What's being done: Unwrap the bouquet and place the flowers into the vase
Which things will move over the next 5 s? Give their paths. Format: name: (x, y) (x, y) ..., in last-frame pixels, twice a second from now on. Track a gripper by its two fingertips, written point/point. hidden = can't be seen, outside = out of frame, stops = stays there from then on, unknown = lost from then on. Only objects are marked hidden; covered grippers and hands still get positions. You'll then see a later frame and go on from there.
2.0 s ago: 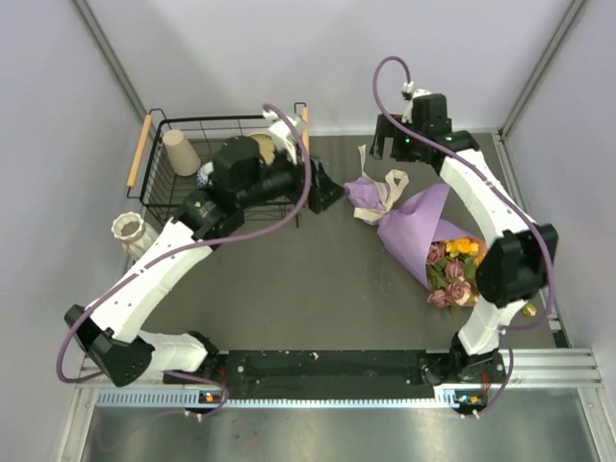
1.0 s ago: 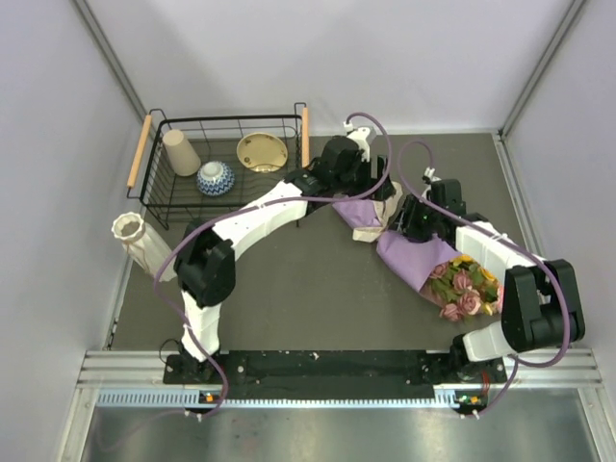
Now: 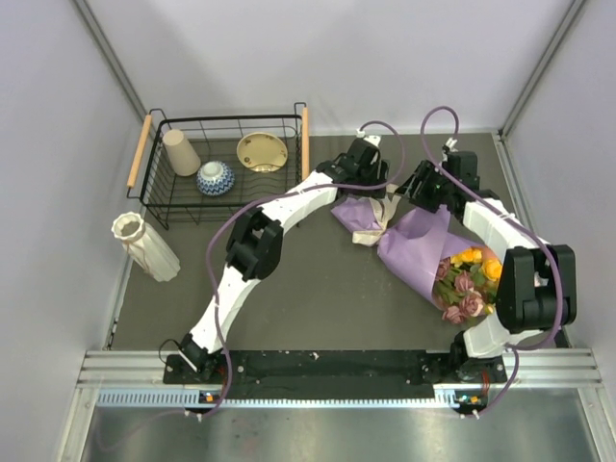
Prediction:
cream ribbon: (378, 216) (378, 215) (377, 215) (377, 216) (375, 219) (374, 221) (375, 222) (376, 220) (373, 218) (371, 222) (370, 234)
robot's left gripper: (362, 189)/(383, 192) (365, 201)/(376, 201) (376, 201)/(376, 201) (382, 189)/(382, 189) (368, 205)/(371, 205) (357, 205)/(371, 206) (358, 203)/(374, 204) (356, 199)/(372, 201) (352, 204)/(369, 206) (351, 201)/(367, 203) (364, 200)/(377, 202)
robot's right gripper: (397, 192)/(410, 200) (394, 196)/(407, 204) (393, 196)/(406, 204) (392, 197)/(405, 204) (379, 196)/(396, 204) (383, 183)/(400, 189) (390, 199)/(406, 206) (394, 204)/(394, 204) (389, 205)/(389, 205) (376, 249)/(377, 249) (372, 252)/(386, 257)

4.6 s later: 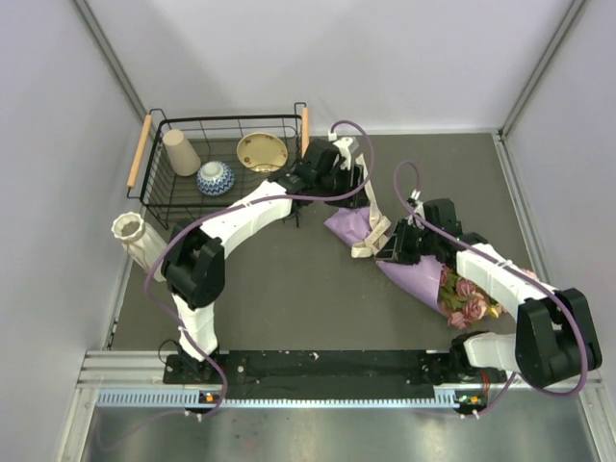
cream ribbon: (371, 223) (370, 239) (371, 241) (371, 238) (371, 236) (369, 237) (369, 234) (371, 229) (377, 224) (391, 212) (391, 211)
robot's left gripper: (353, 201)/(369, 204) (366, 202)/(378, 205) (366, 212)/(377, 215) (366, 221)/(367, 221) (363, 220)/(363, 220) (359, 223)/(359, 223) (366, 220)/(366, 220) (361, 222)/(361, 222) (352, 240)/(352, 240) (349, 234)/(349, 234) (314, 250)/(314, 250)
robot's right gripper: (375, 257)/(377, 257) (380, 233)/(394, 238) (384, 194)/(398, 202) (375, 184)/(389, 191) (358, 185)/(376, 185) (369, 186)/(373, 186) (389, 181)/(389, 181) (406, 169)/(406, 169) (435, 165)/(435, 165) (471, 156)/(471, 156) (488, 136)/(488, 136)

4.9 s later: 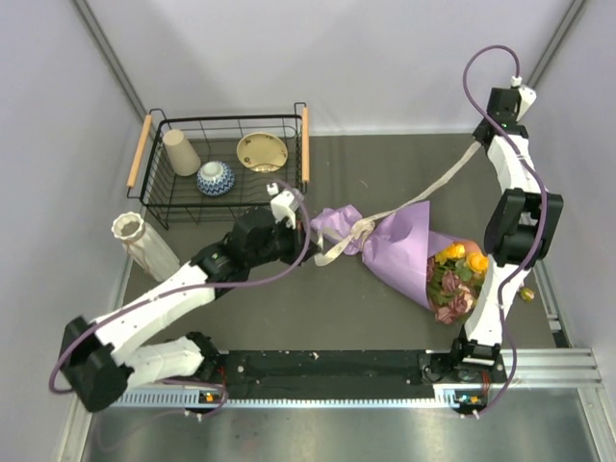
rose bouquet in purple paper: (427, 260) (427, 260) (427, 260) (428, 263) (429, 265) (430, 268) (431, 269) stops
cream ribbon: (393, 211) (378, 215) (378, 217) (376, 222) (374, 227) (372, 231) stops
robot's left gripper: (320, 249)/(320, 249) (281, 271)/(281, 271) (265, 276)/(285, 278) (337, 228)/(345, 229) (362, 220)/(367, 221) (364, 240)/(365, 240) (363, 240)/(376, 243) (362, 244)/(372, 247) (360, 253)/(362, 253) stops
robot's right gripper: (486, 138)/(487, 138) (493, 124)/(493, 124) (457, 120)/(478, 131) (364, 203)/(375, 206) (375, 240)/(381, 241) (391, 246)/(399, 249) (379, 222)/(389, 225) (374, 229)/(384, 232) (367, 234)/(372, 235) (361, 242)/(365, 242) (366, 253)/(369, 254)

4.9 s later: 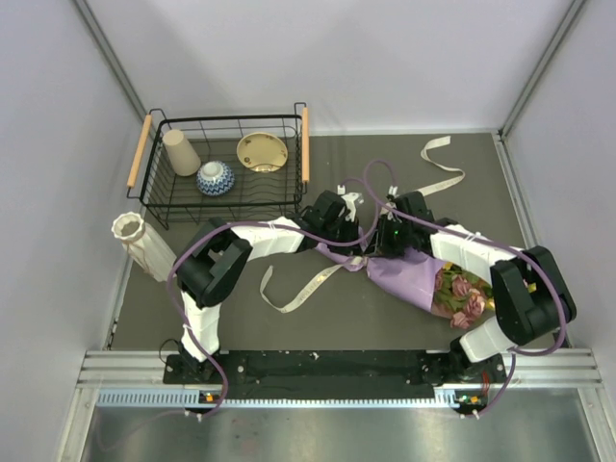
robot's left gripper: (360, 253)/(361, 253) (360, 253)/(362, 254) (355, 251)/(364, 253) (354, 250)/(364, 252) (354, 250)/(366, 252) (352, 243)/(357, 244) (350, 251)/(355, 252) stops
robot's right gripper: (365, 253)/(369, 254) (364, 250)/(366, 250) (366, 246)/(366, 246) (362, 235)/(362, 235) (363, 236)/(363, 236) (372, 246)/(375, 247) (365, 253)/(368, 254) (364, 249)/(364, 249) (367, 238)/(368, 239) (362, 246)/(368, 245) (367, 248)/(372, 247)

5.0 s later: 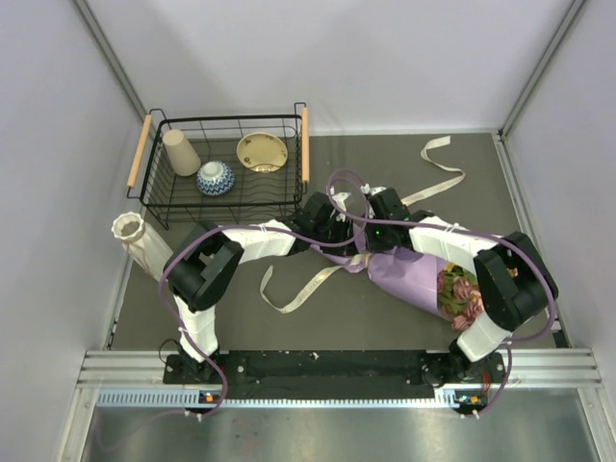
cream ribbon: (372, 233) (372, 233) (371, 238) (373, 239) (382, 230) (390, 219) (398, 208) (410, 187) (443, 142) (451, 113) (385, 129)
robot's left gripper: (350, 252)/(357, 253) (350, 253)/(358, 254) (350, 254)/(359, 255) (350, 255)/(359, 256) (349, 255)/(359, 257) (349, 255)/(359, 257) (348, 255)/(360, 257) (348, 255)/(360, 257) (347, 255)/(360, 257) (347, 252)/(360, 254) (312, 209)/(334, 214)
robot's right gripper: (368, 247)/(372, 247) (375, 244)/(375, 244) (380, 230)/(380, 230) (392, 212)/(392, 212) (403, 188)/(404, 188) (418, 165)/(418, 165) (438, 133)/(438, 133) (469, 91)/(469, 91) (512, 25)/(512, 25) outside (353, 34)/(353, 34)

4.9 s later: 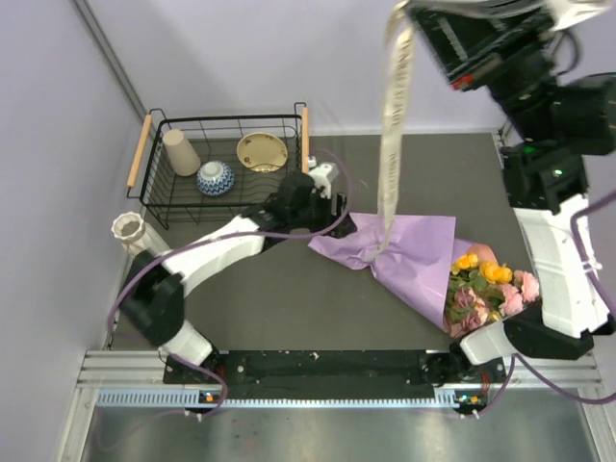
cream ribbon: (394, 122) (359, 150) (327, 178) (330, 181) (280, 182) (228, 205) (228, 225) (212, 235) (220, 252) (250, 264) (250, 264)
robot's left gripper: (335, 224)/(355, 228) (285, 213)/(310, 223) (309, 186)/(331, 208) (336, 192)/(336, 192) (269, 161)/(269, 161) (167, 149)/(167, 149) (232, 191)/(232, 191) (128, 189)/(128, 189) (229, 214)/(229, 214) (218, 234)/(255, 235) (269, 238)/(289, 242)
robot's right gripper: (405, 3)/(405, 3) (316, 76)/(316, 76) (318, 92)/(318, 92) (328, 96)/(328, 96) (317, 114)/(330, 105) (316, 146)/(336, 139) (327, 187)/(350, 181) (338, 195)/(365, 188) (356, 214)/(386, 210) (434, 208)/(461, 224) (441, 209)/(467, 226)

